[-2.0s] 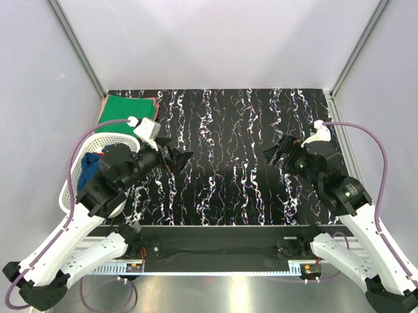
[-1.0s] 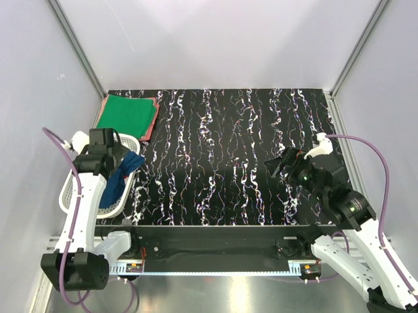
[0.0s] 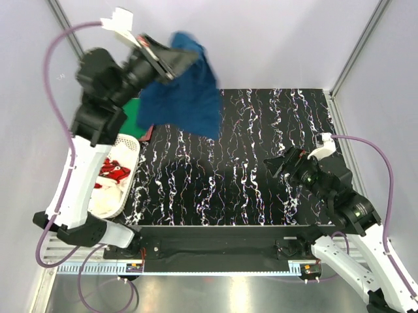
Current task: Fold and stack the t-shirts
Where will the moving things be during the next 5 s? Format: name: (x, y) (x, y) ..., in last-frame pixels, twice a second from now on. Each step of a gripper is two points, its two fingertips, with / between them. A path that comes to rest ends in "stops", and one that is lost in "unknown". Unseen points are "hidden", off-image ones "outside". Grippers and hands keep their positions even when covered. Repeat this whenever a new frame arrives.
blue t-shirt with white print: (182, 95) (257, 135) (258, 136) (258, 136) (258, 136) (257, 136) (243, 111) (237, 127) (232, 141) (224, 139) (230, 162)
robot's left gripper: (195, 51)/(195, 51) (198, 195)/(202, 194) (191, 179)/(204, 177) (208, 147)/(219, 144) (215, 148)/(224, 145) (222, 144)/(222, 144) (169, 75)/(169, 75) (151, 96)/(151, 96) (121, 81)/(121, 81) (166, 133)/(166, 133) (229, 217)/(229, 218)
robot's right gripper: (265, 160)/(283, 164) (278, 160)/(297, 167) (271, 147)/(284, 152) (282, 145)/(291, 151) (282, 144)/(289, 150) (286, 143)/(286, 143) (316, 80)/(316, 80) (338, 93)/(338, 93) (284, 74)/(284, 74) (291, 88)/(291, 88) (309, 130)/(312, 133)

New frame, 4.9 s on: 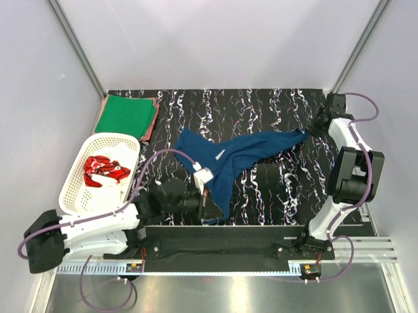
blue t-shirt with white print: (230, 162) (231, 166) (232, 167) (232, 167) (234, 168) (234, 166) (235, 166) (238, 168) (237, 174) (230, 178) (228, 178)
robot's left gripper: (225, 213)/(225, 213) (222, 173)/(233, 179) (174, 158)/(189, 153) (175, 163)/(188, 159) (178, 160)/(178, 160) (168, 146)/(174, 144) (172, 159)/(184, 155) (174, 159)/(174, 159) (167, 188)/(168, 188) (182, 165)/(195, 163) (201, 155)/(212, 154)
robot's right gripper: (307, 131)/(308, 132) (292, 123)/(302, 131) (261, 140)/(270, 149) (232, 158)/(242, 161) (245, 166)/(246, 166) (240, 145)/(240, 145) (246, 166)/(246, 166) (263, 171)/(264, 171) (279, 182)/(286, 186) (242, 151)/(252, 152) (231, 160)/(241, 157)

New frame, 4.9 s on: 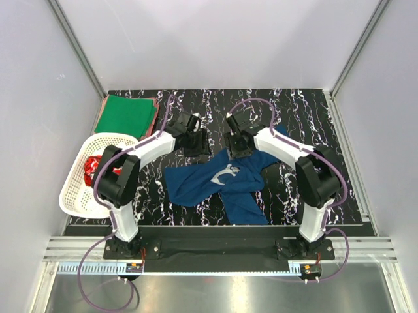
blue t-shirt with white print: (229, 179) (227, 175) (225, 171) (224, 169) (225, 176) (227, 180) (226, 176) (225, 174) (221, 181) (219, 185) (218, 185)
robot's left gripper: (199, 155)/(210, 154) (209, 155)/(219, 154) (218, 156)/(218, 156) (192, 146)/(192, 146) (186, 184)/(186, 184) (186, 189)/(186, 189) (186, 188)/(186, 188) (188, 141)/(188, 141) (181, 200)/(181, 200) (181, 184)/(192, 182) (179, 176)/(190, 174)
robot's right gripper: (231, 159)/(241, 157) (231, 157)/(239, 155) (242, 154)/(242, 154) (299, 156)/(299, 156) (297, 175)/(304, 180) (273, 140)/(283, 145) (263, 131)/(267, 133) (278, 95)/(278, 95) (283, 179)/(284, 179) (270, 146)/(279, 150) (261, 153)/(266, 155)

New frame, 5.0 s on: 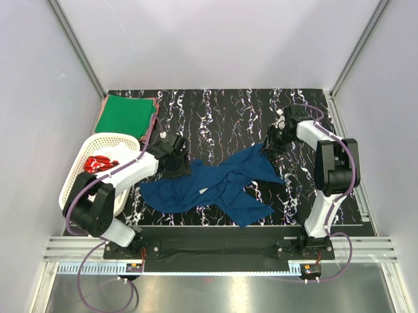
robot's left gripper: (179, 176)/(190, 174) (206, 147)/(216, 146) (247, 147)/(254, 149) (253, 157)/(259, 160) (258, 160)/(258, 160) (235, 129)/(235, 129) (212, 150)/(212, 150) (204, 149)/(204, 149) (203, 137)/(203, 137) (204, 136)/(204, 136) (208, 177)/(208, 177)
robot's right gripper: (260, 153)/(265, 155) (262, 154)/(271, 157) (270, 141)/(279, 147) (273, 138)/(282, 144) (272, 139)/(282, 145) (258, 145)/(269, 151) (249, 130)/(259, 134) (232, 134)/(242, 135) (229, 132)/(236, 134) (238, 135)/(238, 135) (243, 173)/(248, 175)

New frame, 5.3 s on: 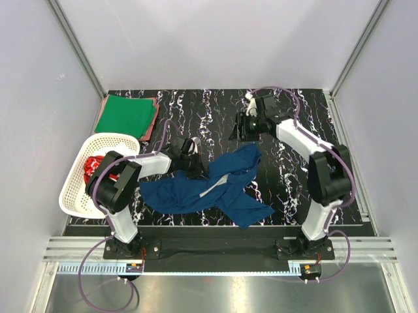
blue t-shirt with white print: (210, 188) (210, 188) (210, 188) (210, 186) (214, 182) (228, 178) (241, 175) (241, 177) (237, 181) (236, 181) (242, 173)
robot's left gripper: (208, 178)/(208, 178) (208, 178)/(208, 178) (208, 178)/(208, 178) (208, 177)/(208, 177) (191, 145)/(203, 142) (160, 168)/(172, 163) (160, 183)/(173, 179) (176, 195)/(176, 195) (182, 176)/(196, 174) (204, 176)/(216, 180) (209, 162)/(209, 162)
robot's right gripper: (230, 140)/(239, 141) (223, 152)/(231, 152) (223, 154)/(228, 154) (225, 149)/(225, 149) (264, 119)/(264, 119) (310, 114)/(310, 114) (321, 120)/(321, 120) (323, 124)/(323, 124) (321, 131)/(321, 131) (315, 128)/(315, 128) (318, 114)/(318, 114)

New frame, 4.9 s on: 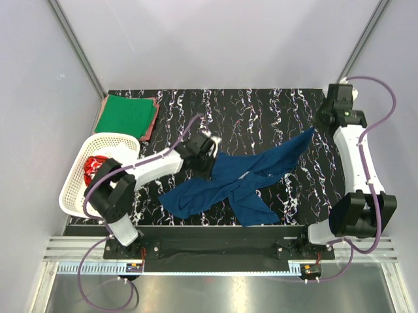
blue t-shirt with white print: (236, 180) (246, 164) (240, 167) (236, 169) (235, 168) (235, 168) (234, 167) (232, 162) (243, 134) (251, 134) (239, 145)
robot's left gripper: (210, 178)/(210, 178) (181, 115)/(181, 115) (189, 190)/(200, 191) (174, 144)/(186, 143) (181, 157)/(191, 157) (188, 156)/(193, 156) (186, 158)/(193, 158) (185, 140)/(185, 140) (132, 75)/(132, 75) (88, 83)/(88, 83) (126, 57)/(126, 57)
robot's right gripper: (315, 124)/(315, 124) (331, 82)/(331, 82) (323, 124)/(323, 124) (318, 125)/(318, 125) (314, 122)/(314, 122) (314, 122)/(314, 122) (314, 122)/(314, 122) (319, 119)/(319, 119) (359, 65)/(359, 65) outside (365, 19)/(365, 19)

